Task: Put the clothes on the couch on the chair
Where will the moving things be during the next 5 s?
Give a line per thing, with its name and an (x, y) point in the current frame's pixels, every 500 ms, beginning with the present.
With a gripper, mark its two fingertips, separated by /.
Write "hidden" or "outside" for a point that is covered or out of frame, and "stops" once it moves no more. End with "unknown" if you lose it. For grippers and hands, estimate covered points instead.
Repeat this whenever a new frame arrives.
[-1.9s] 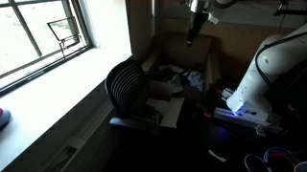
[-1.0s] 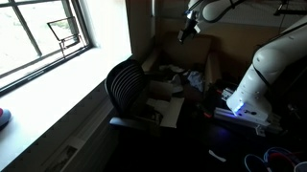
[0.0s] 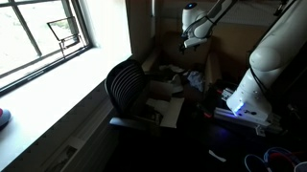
white baseball cap: (175, 84) (175, 84) (175, 84) (175, 84) (175, 84) (175, 84) (175, 84) (175, 85) (175, 85) (175, 86) (165, 82)
black robot gripper: (182, 54)/(196, 52) (177, 61)/(191, 60) (176, 67)/(189, 64) (173, 73)/(186, 70) (169, 78)/(182, 77) (169, 80)/(181, 82) (170, 81)/(180, 83) (171, 82)/(179, 84) (173, 83)/(177, 84) (174, 83)/(176, 84) (165, 76)/(167, 77)

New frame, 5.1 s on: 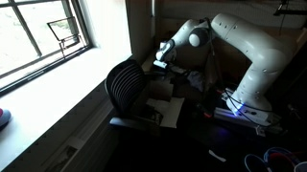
white baseball cap: (164, 81) (156, 63) (156, 53) (164, 49) (171, 57) (174, 73) (175, 88) (167, 90) (160, 93) (155, 101) (155, 109)
black robot gripper: (164, 75)/(166, 76) (156, 56)/(157, 57) (158, 43)/(160, 43) (166, 36)/(168, 37) (171, 44)/(173, 44) (171, 60)/(173, 60) (170, 75)/(173, 74) (164, 78)/(167, 76) (158, 80)/(161, 79) (154, 82)/(159, 80) (155, 73)/(164, 70)

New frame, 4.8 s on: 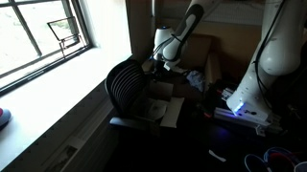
black robot gripper: (153, 83)/(162, 79) (158, 58)/(168, 56) (165, 49)/(175, 48) (173, 49)/(183, 49) (181, 48)/(191, 49) (185, 54)/(195, 54) (188, 60)/(199, 60) (187, 61)/(198, 62) (187, 64)/(199, 64) (187, 68)/(198, 68) (186, 70)/(198, 70)

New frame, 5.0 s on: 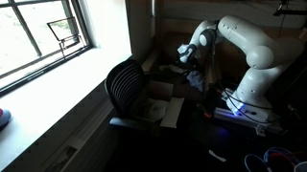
light blue shirt: (195, 80) (195, 81) (195, 81) (195, 81) (195, 81) (193, 75) (189, 67) (190, 60) (189, 57) (187, 54) (183, 53)
black robot gripper: (186, 70)/(198, 70) (187, 73)/(196, 73) (189, 77)/(195, 77) (189, 76)/(193, 76) (189, 74)/(191, 74) (188, 61)/(190, 60) (191, 46)/(193, 46) (194, 33)/(196, 33) (193, 28)/(195, 27) (192, 22)/(194, 22) (193, 11)/(196, 12)

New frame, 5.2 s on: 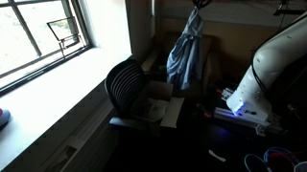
light blue shirt: (185, 54) (187, 46) (186, 45) (192, 49) (199, 56) (185, 61) (178, 66) (165, 66) (146, 67) (149, 64) (151, 65)
black robot gripper: (196, 8)/(198, 9) (190, 4)/(193, 5) outside outside outside (197, 14)/(200, 14) (186, 17)/(189, 17) (171, 11)/(174, 11) (153, 3)/(156, 3) (153, 3)/(156, 4) (155, 10)/(157, 10)

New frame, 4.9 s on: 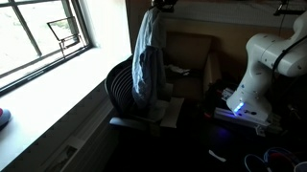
light blue shirt: (150, 63) (154, 74) (158, 81) (162, 89) (161, 93) (158, 95) (154, 96) (156, 98) (158, 99) (158, 100) (156, 102)
black robot gripper: (153, 7)/(156, 8) (161, 28)/(164, 28) (164, 43)/(166, 44) (168, 59)/(171, 59) (165, 65)/(168, 66) (158, 68)/(161, 68) (151, 70)/(154, 71) (154, 74)/(157, 75) (158, 77)/(161, 78) (158, 78)/(161, 79) (152, 83)/(155, 84)

